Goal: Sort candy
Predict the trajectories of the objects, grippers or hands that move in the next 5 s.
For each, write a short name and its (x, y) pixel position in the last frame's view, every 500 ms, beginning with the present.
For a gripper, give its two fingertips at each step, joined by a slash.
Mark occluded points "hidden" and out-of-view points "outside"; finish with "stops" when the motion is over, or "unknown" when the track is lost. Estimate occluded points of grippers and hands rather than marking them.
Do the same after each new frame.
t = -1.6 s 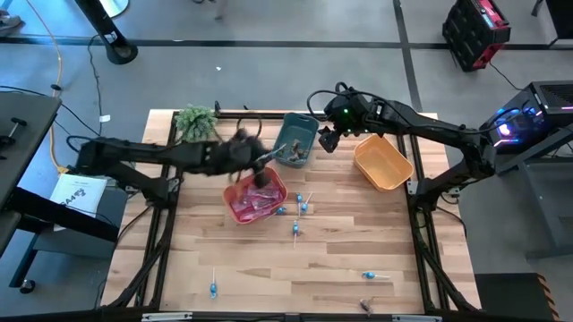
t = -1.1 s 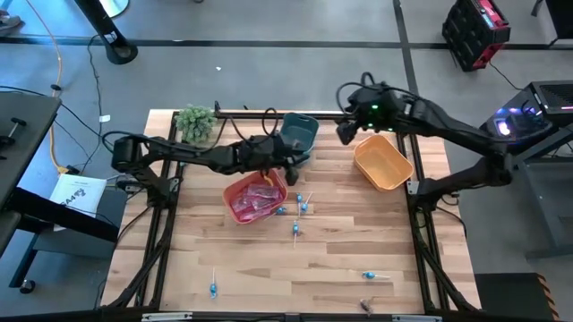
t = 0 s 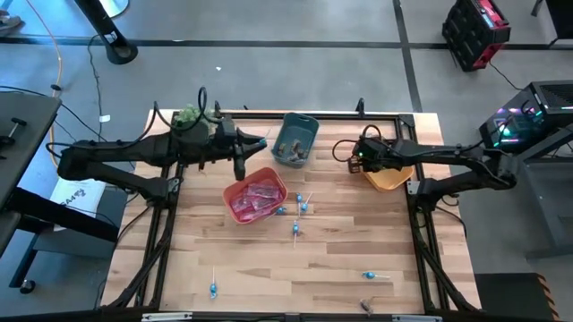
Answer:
orange bin: (385, 163) (355, 165) (325, 168) (319, 168) stops
teal bin: (295, 140) (289, 139) (282, 139) stops
blue lollipop: (264, 139) (265, 141) (265, 144) (286, 153) (308, 163) stops
robot's left gripper: (265, 140)/(267, 143) (265, 145)/(266, 149) (264, 146)/(266, 150) (287, 154)/(289, 157) (309, 154)/(314, 163) (271, 184)/(274, 196) (213, 263)/(219, 274) (203, 283)/(215, 289) (204, 288)/(216, 291) (206, 263)/(209, 264) (240, 189)/(241, 191)
robot's right gripper: (364, 165)/(364, 165) (329, 161)/(329, 161) (292, 161)/(292, 161) (332, 122)/(332, 122) (349, 127)/(349, 127) (341, 139)/(341, 139) (338, 149)/(338, 149) (337, 149)/(337, 149) (338, 146)/(338, 146) stops

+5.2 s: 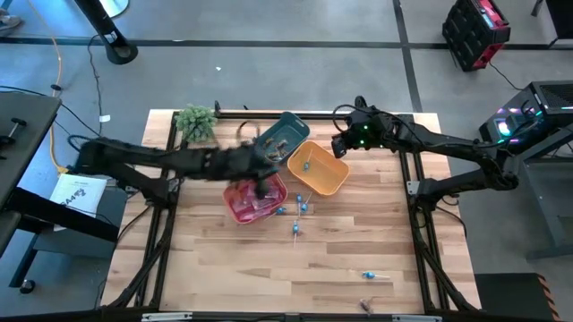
robot's left gripper: (273, 168)/(275, 171) (307, 161)/(309, 165) (308, 155)/(312, 165) (289, 145)/(295, 158) (206, 150)/(219, 155) (187, 158)/(201, 158) (182, 164)/(195, 165) (191, 159)/(205, 160) (188, 164)/(201, 162) (185, 161)/(197, 156) (197, 161)/(199, 160)
robot's right gripper: (332, 138)/(332, 138) (326, 128)/(326, 128) (326, 129)/(326, 129) (323, 138)/(323, 138) (323, 137)/(323, 137) (323, 137)/(323, 137) (323, 137)/(323, 137) (320, 140)/(320, 140) stops

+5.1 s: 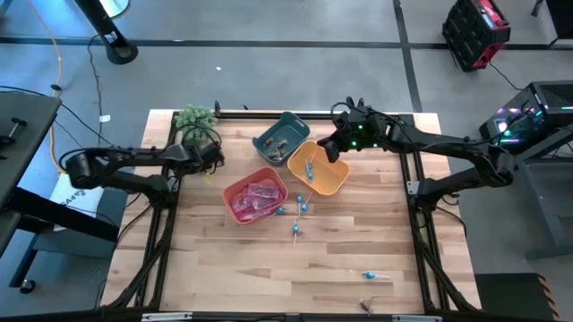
blue lollipop: hidden hidden (312, 164) (327, 172) (329, 171) (329, 171) (329, 171) (329, 171) hidden hidden hidden
robot's left gripper: (201, 162)/(204, 161) (237, 162)/(239, 163) (299, 161)/(301, 164) (314, 162)/(320, 173) (276, 161)/(283, 173) (253, 164)/(261, 173) (253, 167)/(261, 176) (253, 165)/(261, 174) (245, 139)/(252, 148) stops
robot's right gripper: (317, 143)/(317, 143) (333, 129)/(333, 129) (340, 123)/(340, 123) (339, 124)/(339, 124) (313, 195)/(314, 193) (309, 222)/(306, 210) (307, 212)/(302, 201) (305, 215)/(302, 208) (296, 187)/(295, 183) (308, 164)/(310, 157) (303, 198)/(303, 186)

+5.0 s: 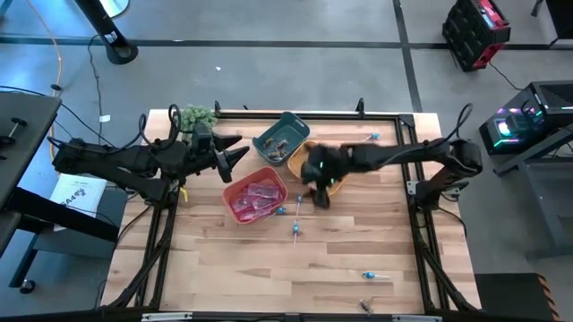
blue lollipop: (299, 201) hidden hidden hidden hidden hidden (317, 174) (317, 174) (317, 174) hidden hidden
robot's right gripper: (303, 198)/(303, 186) (302, 208)/(297, 198) (303, 208)/(297, 199) (298, 202)/(297, 199) (314, 176)/(314, 170) (310, 192)/(310, 181) (302, 233)/(295, 221) (300, 234)/(291, 226) (298, 223)/(296, 221) (310, 181)/(310, 175) (312, 178)/(314, 165)

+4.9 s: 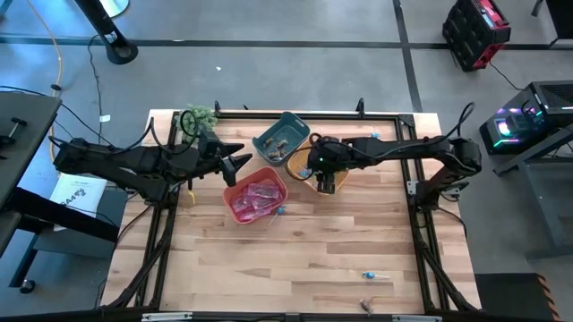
blue lollipop: (278, 213) (278, 213) hidden hidden hidden (315, 184) stops
robot's right gripper: (315, 175)/(316, 163) (302, 221)/(297, 209) (285, 221)/(280, 210) (281, 219)/(276, 209) (290, 216)/(290, 214) (318, 169)/(318, 165) (326, 189)/(329, 177) (357, 258)/(358, 243) (372, 284)/(373, 268) (370, 270)/(370, 267) (339, 192)/(340, 188)

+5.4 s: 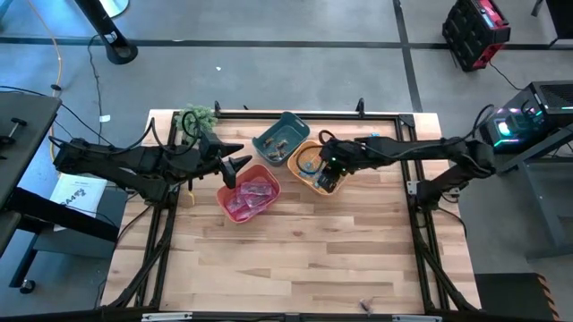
brown wrapped candy: (366, 306) (366, 306) (366, 306) hidden hidden hidden (285, 141) stops
robot's right gripper: (322, 174)/(327, 167) (326, 213)/(330, 201) (360, 298)/(363, 285) (364, 317)/(369, 303) (369, 291)/(370, 288) (324, 209)/(325, 206) (287, 132)/(289, 130) (284, 130)/(293, 124) (290, 132)/(298, 127) (348, 124)/(361, 122) (370, 138)/(383, 141)

